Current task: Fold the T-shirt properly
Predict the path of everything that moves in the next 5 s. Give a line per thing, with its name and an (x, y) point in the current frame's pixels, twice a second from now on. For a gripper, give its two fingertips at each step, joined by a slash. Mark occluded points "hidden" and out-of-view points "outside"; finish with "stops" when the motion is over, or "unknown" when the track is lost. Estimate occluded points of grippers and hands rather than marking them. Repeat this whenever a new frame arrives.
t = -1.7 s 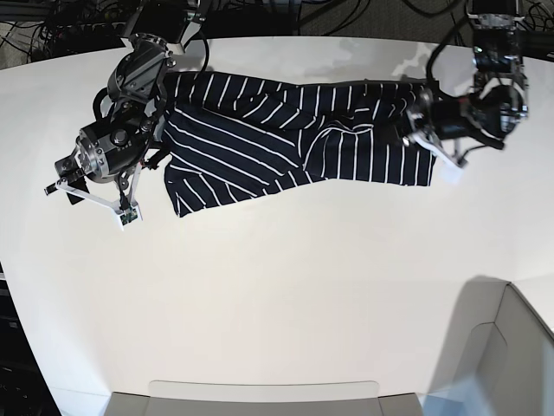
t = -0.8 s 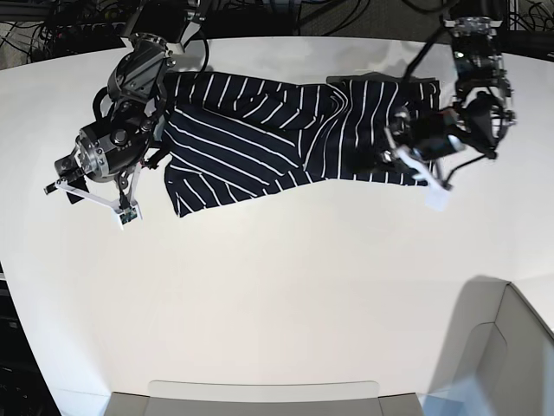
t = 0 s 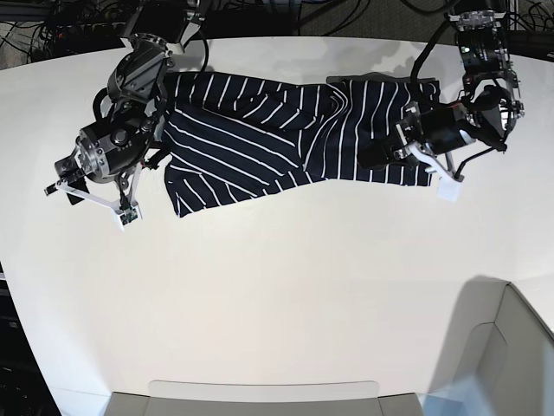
navy T-shirt with white stripes: (287, 137) (287, 137) (287, 137) (287, 137) (287, 137) (287, 137) (304, 136) (336, 134) (274, 158) (203, 170) (224, 173)
left gripper: (74, 201)/(163, 156) (86, 209)/(169, 156) (110, 209)/(179, 158) (172, 180)/(196, 164) (178, 149)/(182, 133) (190, 142)/(192, 134) (241, 157)/(242, 150) (272, 153)/(273, 146) (184, 185)/(185, 178) (108, 172)/(109, 166) (188, 179)/(191, 173)
right gripper: (358, 158)/(361, 165) (365, 160)/(368, 167) (370, 161)/(373, 168) (368, 158)/(370, 165) (368, 158)/(370, 165) (368, 158)/(370, 165) (368, 157)/(370, 164) (367, 157)/(370, 164) (365, 148)/(368, 155) (366, 151)/(369, 158) (393, 143)/(396, 150)

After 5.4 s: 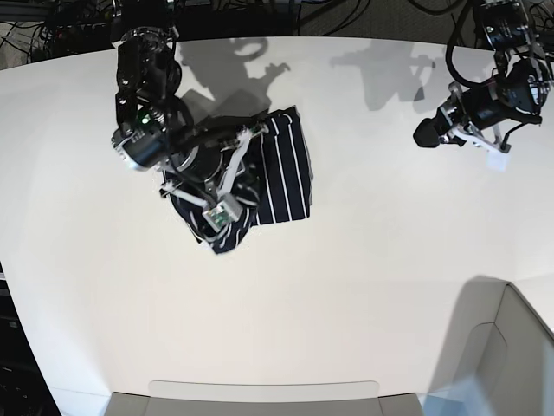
navy T-shirt with white stripes: (241, 175) (248, 173) (248, 168) (252, 163) (252, 163) (252, 163) (252, 163) (269, 180) (300, 212) (304, 213) (328, 214)
left gripper: (251, 185)/(256, 179) (263, 185)/(268, 179) (332, 153)/(336, 148) (258, 194)/(287, 176) (196, 228)/(230, 205) (157, 205)/(181, 184) (160, 179)/(176, 159) (180, 148)/(190, 130) (183, 133)/(189, 118) (97, 187)/(104, 182) (102, 180)/(109, 175)
right gripper: (415, 136)/(418, 143) (416, 141)/(420, 148) (416, 140)/(420, 147) (409, 141)/(412, 148) (351, 167)/(355, 175) (277, 116)/(277, 125) (261, 110)/(259, 118) (292, 138)/(292, 146) (342, 189)/(346, 197) (287, 188)/(289, 196) (323, 178)/(324, 186)

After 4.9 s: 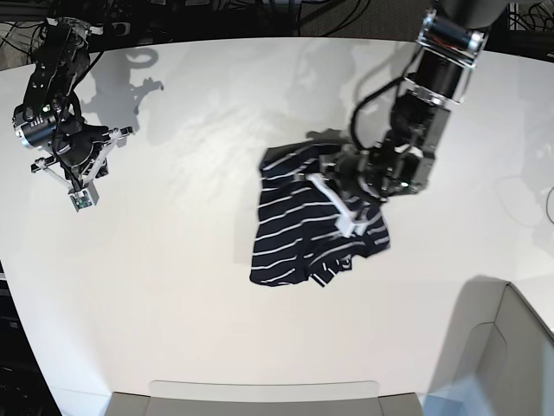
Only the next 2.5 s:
navy T-shirt with white stripes: (318, 213) (371, 219) (403, 222) stops
left gripper: (99, 177)/(106, 172) (114, 190)/(121, 187) (133, 179)/(140, 176) (159, 130)/(165, 127) (175, 80)/(181, 76) outside
right gripper: (307, 170)/(308, 178) (385, 211)/(388, 218) (447, 213)/(450, 218) (483, 157)/(488, 158) (492, 106)/(497, 106) outside

